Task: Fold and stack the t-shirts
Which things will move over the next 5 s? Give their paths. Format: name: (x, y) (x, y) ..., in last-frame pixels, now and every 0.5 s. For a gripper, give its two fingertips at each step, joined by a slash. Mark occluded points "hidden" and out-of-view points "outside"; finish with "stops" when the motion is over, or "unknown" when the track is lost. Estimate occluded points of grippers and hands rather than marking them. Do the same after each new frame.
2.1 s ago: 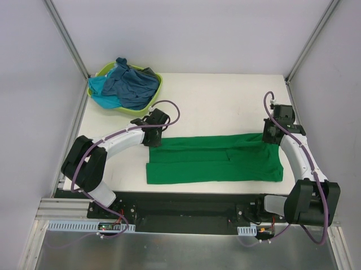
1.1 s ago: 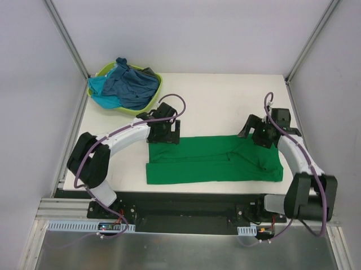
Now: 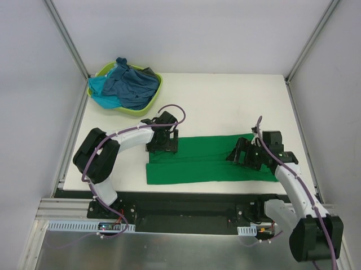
green t-shirt: (215, 159) (215, 159) (211, 144) (213, 137) (213, 135) (213, 135) (213, 135) (211, 136) (211, 135) (212, 132) (212, 127)
robot's left gripper: (155, 151)/(174, 152) (154, 151)/(173, 152) (158, 159)/(177, 158) (186, 172)/(204, 175) (170, 162)/(189, 165) (162, 169)/(176, 169) (171, 168)/(175, 168) (171, 170)/(172, 170) (165, 173)/(165, 173) (179, 147)/(180, 147) (186, 127)/(187, 127)
robot's right gripper: (227, 159)/(242, 164) (233, 152)/(249, 160) (228, 119)/(243, 127) (203, 100)/(217, 102) (213, 108)/(231, 105) (202, 181)/(217, 171) (201, 190)/(209, 183) (204, 186)/(205, 184) (200, 192)/(200, 192) (217, 167)/(217, 167) (225, 142)/(225, 142)

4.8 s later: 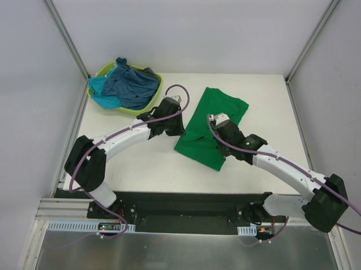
green t-shirt: (212, 128) (212, 125) (212, 125) (212, 125) (212, 125) (212, 124) (213, 123) (213, 123) (213, 123) (214, 124) (203, 138)
robot's left gripper: (185, 132)/(185, 132) (188, 120)/(189, 120) (190, 121)/(190, 121) (179, 118)/(195, 117) (160, 136)/(177, 134) (155, 140)/(172, 137) (166, 138)/(179, 135) (177, 139)/(181, 138) (179, 139)/(179, 139) (178, 138)/(179, 138) (162, 140)/(162, 140)
robot's right gripper: (224, 148)/(224, 148) (225, 137)/(225, 137) (226, 135)/(226, 135) (222, 129)/(239, 124) (203, 139)/(219, 136) (192, 116)/(208, 113) (203, 145)/(219, 139) (207, 159)/(223, 152) (209, 159)/(220, 153) (214, 161)/(217, 159) (196, 173)/(196, 173)

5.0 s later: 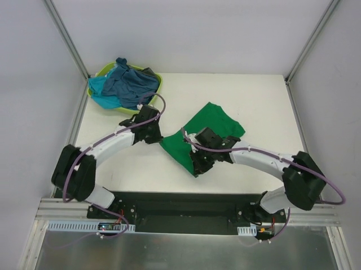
green t-shirt: (202, 138) (189, 148) (190, 148) (193, 146) (195, 145) (195, 145) (195, 145) (195, 151) stops
robot's left gripper: (161, 139)/(161, 139) (151, 134)/(151, 134) (168, 122)/(168, 122) (178, 114)/(179, 114) (184, 115)/(184, 115) (176, 113)/(194, 113) (177, 126)/(194, 125) (175, 153)/(192, 151) (167, 141)/(185, 140) (174, 133)/(181, 133) (179, 135)/(180, 135)
robot's right gripper: (195, 174)/(195, 174) (185, 177)/(185, 177) (204, 162)/(204, 162) (215, 153)/(215, 153) (219, 151)/(219, 151) (216, 144)/(232, 146) (198, 145)/(211, 146) (203, 144)/(217, 147) (211, 137)/(227, 137) (210, 140)/(223, 141) (214, 139)/(218, 139)

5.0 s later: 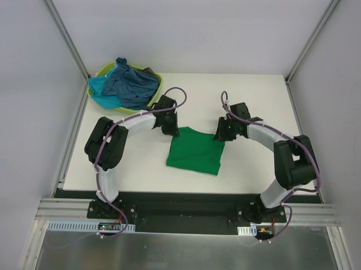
green t-shirt: (195, 151) (195, 150) (195, 149) (195, 148) (195, 148) (195, 148) (195, 145) (204, 134) (236, 147) (262, 159) (274, 159)
robot's left gripper: (179, 135)/(180, 135) (178, 130)/(178, 130) (181, 125)/(182, 125) (173, 122)/(185, 123) (149, 131)/(168, 128) (142, 145)/(161, 140) (141, 145)/(159, 140) (135, 145)/(154, 139) (132, 144)/(151, 137) (126, 141)/(145, 133) (125, 141)/(144, 134)
robot's right gripper: (215, 139)/(218, 139) (217, 135)/(217, 135) (223, 137)/(223, 137) (217, 132)/(229, 135) (221, 134)/(236, 139) (212, 152)/(225, 157) (212, 151)/(213, 152) (223, 132)/(223, 132) (258, 153)/(258, 153) (285, 160)/(285, 160) (298, 163)/(299, 163)

